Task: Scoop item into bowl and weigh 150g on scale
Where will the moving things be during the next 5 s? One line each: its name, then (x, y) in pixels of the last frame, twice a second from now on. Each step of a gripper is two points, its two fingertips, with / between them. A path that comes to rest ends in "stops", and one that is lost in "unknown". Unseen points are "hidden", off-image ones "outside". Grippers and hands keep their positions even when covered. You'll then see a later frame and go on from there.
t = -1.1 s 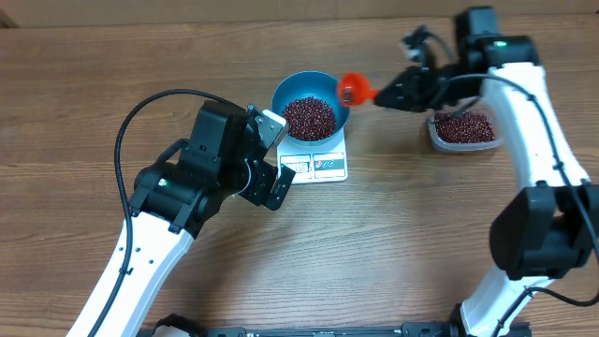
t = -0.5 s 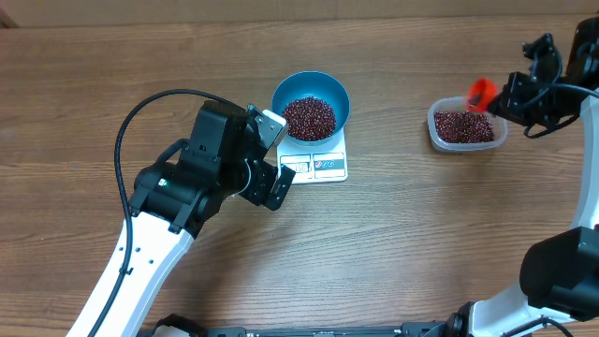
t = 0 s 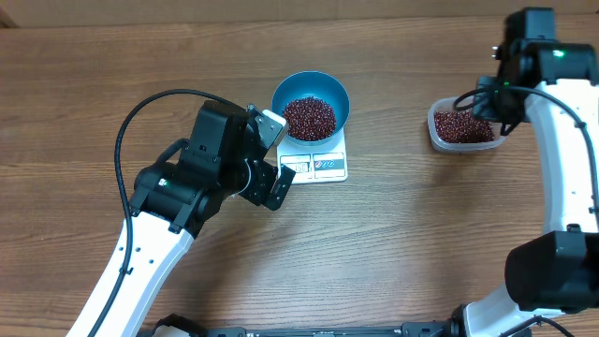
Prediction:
orange scoop with blue handle tip: hidden hidden (472, 127) (459, 130) (459, 135) (460, 139) stops
robot's right gripper: (493, 114)/(494, 114) (490, 117)/(490, 117) (472, 132)/(472, 132) (446, 143)/(463, 152) (452, 147)/(491, 169) (444, 128)/(491, 142) (371, 176)/(411, 151) (371, 179)/(410, 153) (376, 170)/(417, 138) (377, 204)/(418, 166) (388, 214)/(433, 183)

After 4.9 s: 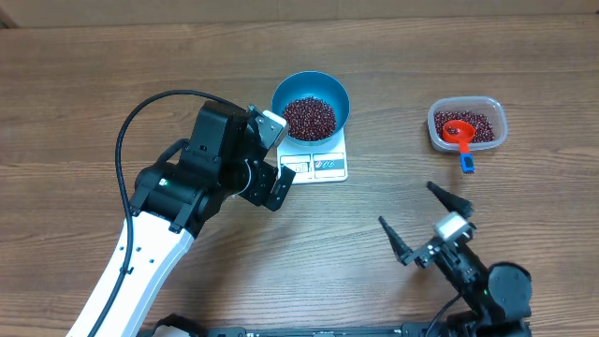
robot's left gripper: (249, 152)/(293, 178) (249, 152)/(293, 178) (249, 152)/(293, 178) (249, 152)/(292, 178) (172, 173)/(230, 191) (149, 184)/(202, 186) (158, 190)/(202, 188) (160, 199)/(204, 194) stops
robot's right gripper: (383, 217)/(426, 183) (398, 204)/(443, 184) stops

